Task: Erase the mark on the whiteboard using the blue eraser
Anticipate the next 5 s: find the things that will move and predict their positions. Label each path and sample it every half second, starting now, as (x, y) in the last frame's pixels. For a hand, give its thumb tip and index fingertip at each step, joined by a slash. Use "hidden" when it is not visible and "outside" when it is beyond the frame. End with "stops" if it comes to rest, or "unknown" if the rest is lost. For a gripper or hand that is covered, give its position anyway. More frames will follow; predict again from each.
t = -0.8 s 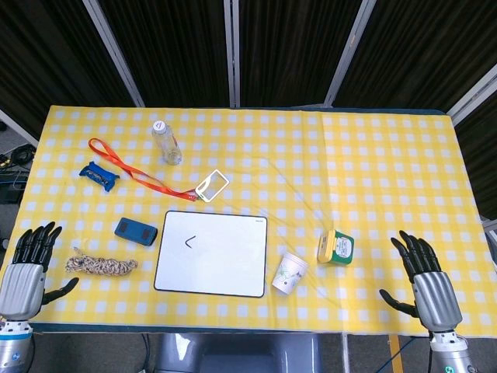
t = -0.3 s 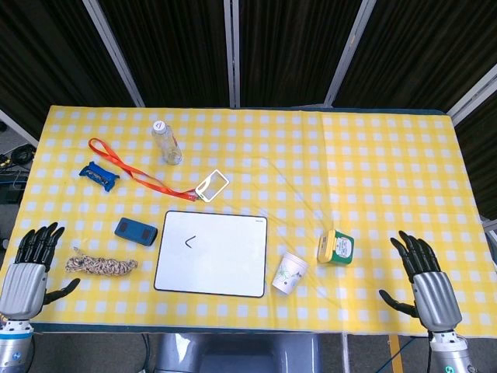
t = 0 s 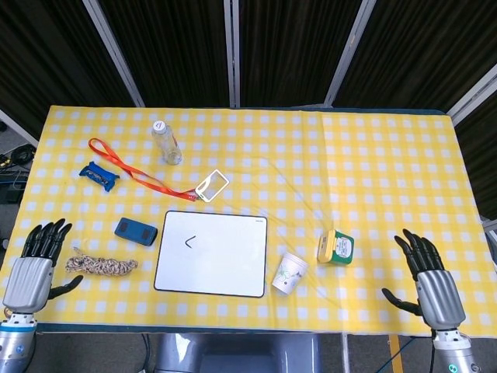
blue whiteboard eraser: (136, 232) (136, 232) (136, 232) (136, 232) (137, 229) (149, 222) (185, 232) (209, 245) (200, 241) (196, 242) (209, 250)
left robot hand: (82, 276)/(71, 224) (102, 256)/(105, 214) (119, 243)/(133, 210) (131, 245)/(145, 217) (139, 242)/(149, 218) (153, 234)/(160, 211) (189, 244)/(197, 222) (211, 257)/(220, 235) (203, 252)/(212, 231) (200, 253)/(209, 232) (212, 262)/(221, 240)

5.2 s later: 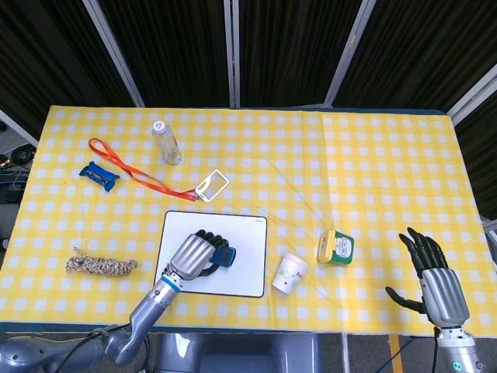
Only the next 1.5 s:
blue whiteboard eraser: (215, 253) (183, 229) (144, 223) (127, 228)
left robot hand: (218, 265)/(228, 243) (188, 241)/(195, 219) (149, 236)/(155, 213) (130, 239)/(137, 217)

